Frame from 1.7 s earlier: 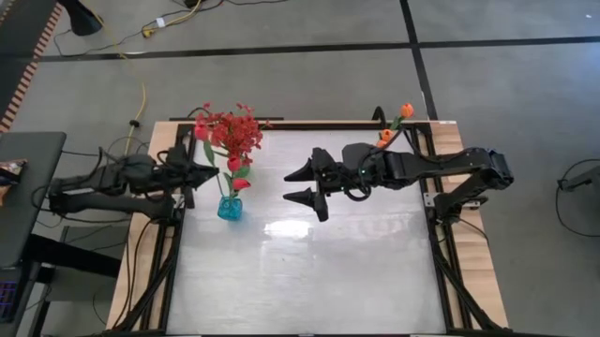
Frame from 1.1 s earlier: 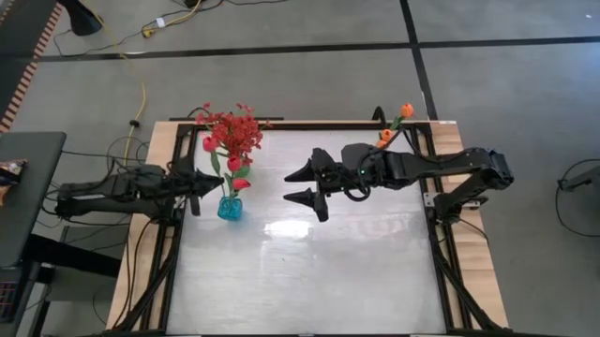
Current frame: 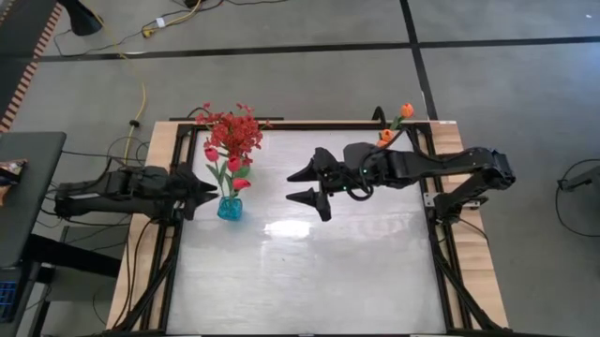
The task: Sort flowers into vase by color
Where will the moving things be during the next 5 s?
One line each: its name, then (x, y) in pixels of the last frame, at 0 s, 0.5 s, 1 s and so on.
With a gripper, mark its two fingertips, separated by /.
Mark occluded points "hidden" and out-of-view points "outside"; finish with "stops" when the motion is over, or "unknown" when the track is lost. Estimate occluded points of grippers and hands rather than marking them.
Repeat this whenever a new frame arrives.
robot's left gripper: (218, 189)/(219, 195) (211, 207)/(212, 212) (209, 224)/(208, 228) (205, 235)/(203, 238) (218, 209)/(212, 215) (218, 197)/(212, 204) (216, 184)/(211, 192) (211, 173)/(207, 182) (214, 169)/(211, 177) (214, 170)/(212, 178) (219, 191)/(218, 193)
robot's right gripper: (286, 197)/(288, 180) (286, 192)/(288, 176) (294, 191)/(296, 175) (305, 179)/(308, 163) (326, 173)/(328, 156) (351, 171)/(352, 156) (354, 180)/(356, 166) (359, 182)/(362, 169) (359, 179)/(363, 168) (363, 177)/(366, 168) (364, 177)/(365, 174)

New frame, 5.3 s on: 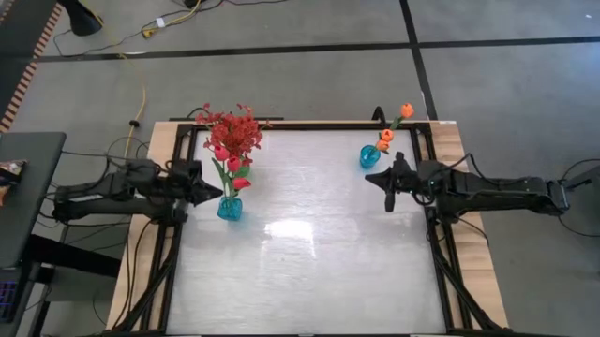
robot's left gripper: (223, 194)/(223, 194) (226, 188)/(226, 188) (228, 191)/(228, 191) (234, 199)/(234, 199) stops

